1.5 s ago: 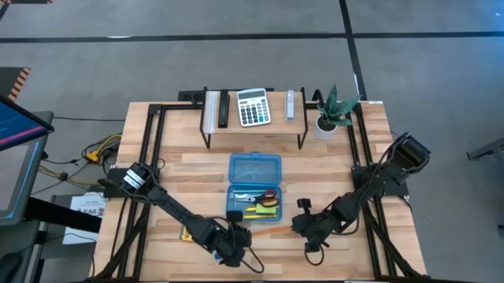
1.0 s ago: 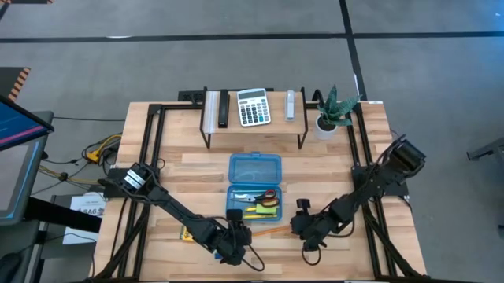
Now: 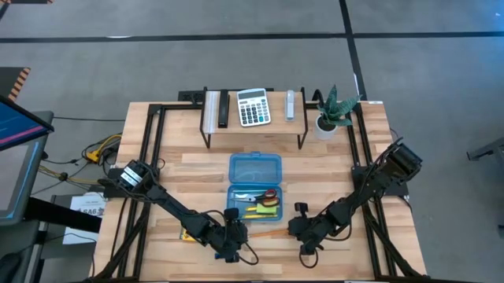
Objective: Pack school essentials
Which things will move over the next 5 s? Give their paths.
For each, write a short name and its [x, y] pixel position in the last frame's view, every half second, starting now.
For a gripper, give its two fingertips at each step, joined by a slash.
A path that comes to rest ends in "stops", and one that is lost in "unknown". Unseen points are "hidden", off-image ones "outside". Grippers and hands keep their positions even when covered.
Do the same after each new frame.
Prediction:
orange pencil: [271, 233] [272, 233] [272, 234] [272, 232] [259, 225] [258, 209] stops
robot's left gripper: [245, 229]/[245, 237] [246, 234]/[246, 234] [248, 237]/[248, 237] [248, 235]/[248, 235] [240, 225]/[240, 225] [236, 213]/[236, 213] [236, 210]/[237, 210] [236, 206]/[236, 213] [228, 236]/[227, 245] [225, 254]/[224, 263] [224, 250]/[223, 264]

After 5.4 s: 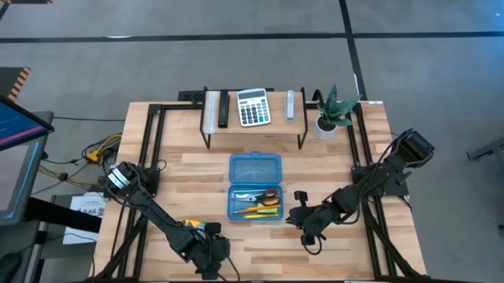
robot's left gripper: [223, 245]/[222, 255] [223, 247]/[223, 247] [226, 237]/[226, 237] [227, 233]/[227, 233] [227, 230]/[227, 230] [231, 232]/[231, 233] [229, 223]/[230, 231] [223, 224]/[222, 227] [223, 224]/[223, 226] [229, 228]/[228, 230] [243, 239]/[242, 242]
robot's right gripper: [287, 223]/[286, 220] [287, 224]/[286, 221] [287, 224]/[286, 221] [287, 224]/[286, 221] [287, 224]/[286, 221] [287, 224]/[286, 221] [286, 224]/[285, 221] [281, 228]/[280, 225] [279, 234]/[278, 231] [263, 244]/[262, 242] [259, 241]/[257, 237]

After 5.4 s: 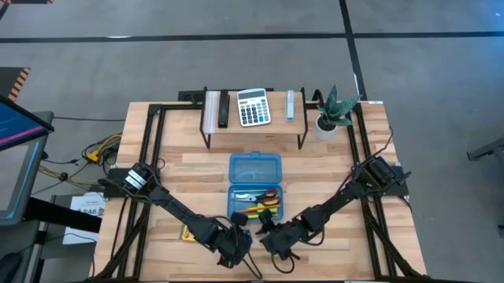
robot's left gripper: [246, 239]/[245, 242] [246, 232]/[245, 235] [247, 226]/[247, 228] [252, 236]/[252, 239] [251, 240]/[250, 244] [251, 235]/[250, 244] [251, 233]/[249, 243] [250, 239]/[247, 249] [253, 230]/[252, 238] [251, 229]/[250, 237] [250, 233]/[249, 241]

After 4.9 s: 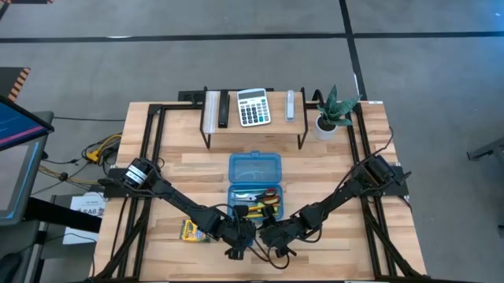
robot's left gripper: [250, 232]/[249, 241] [250, 233]/[249, 241] [249, 231]/[249, 242] [249, 233]/[249, 244] [250, 235]/[249, 246] [250, 235]/[249, 246] [251, 235]/[250, 243] [251, 237]/[251, 237] [254, 239]/[254, 239] [253, 234]/[253, 234] [249, 221]/[249, 221]
robot's right gripper: [260, 237]/[258, 229] [260, 243]/[258, 235] [261, 246]/[258, 238] [261, 246]/[258, 238] [264, 248]/[262, 244] [272, 253]/[272, 252] stops

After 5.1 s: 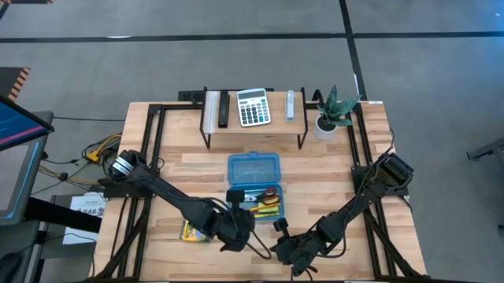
robot's left gripper: [249, 217]/[249, 217] [250, 205]/[250, 205] [241, 202]/[241, 203] [238, 196]/[238, 202] [206, 214]/[206, 217] [183, 226]/[183, 226] [179, 232]/[179, 232] [187, 238]/[187, 238] [189, 238]/[189, 238] [185, 238]/[185, 238] [182, 234]/[182, 234]
robot's right gripper: [271, 251]/[271, 250] [273, 250]/[272, 249] [271, 248]/[270, 247] [269, 245]/[268, 243] [262, 240]/[261, 238] [252, 238]/[251, 235] [247, 236]/[246, 234] [238, 240]/[238, 239] [236, 234]/[235, 233] stops

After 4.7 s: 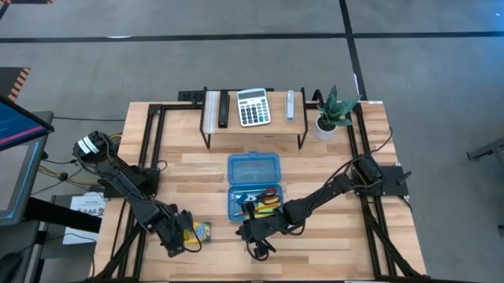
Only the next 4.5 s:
yellow crayon box: [195, 233] [199, 232] [203, 232] [206, 231] stops
robot's left gripper: [181, 237]/[181, 237] [182, 234]/[182, 234] [188, 232]/[188, 232] [196, 234]/[196, 234] [198, 235]/[198, 235] [201, 236]/[201, 236] [201, 236]/[201, 236] [208, 227]/[207, 238] [214, 220]/[214, 240] [217, 214]/[216, 233]
robot's right gripper: [237, 234]/[237, 233] [237, 234]/[237, 233] [237, 234]/[237, 233] [238, 234]/[237, 233] [239, 234]/[239, 232] [240, 233]/[240, 232] [240, 233]/[240, 232] [240, 234]/[240, 232] [242, 237]/[241, 235] [248, 242]/[248, 241]

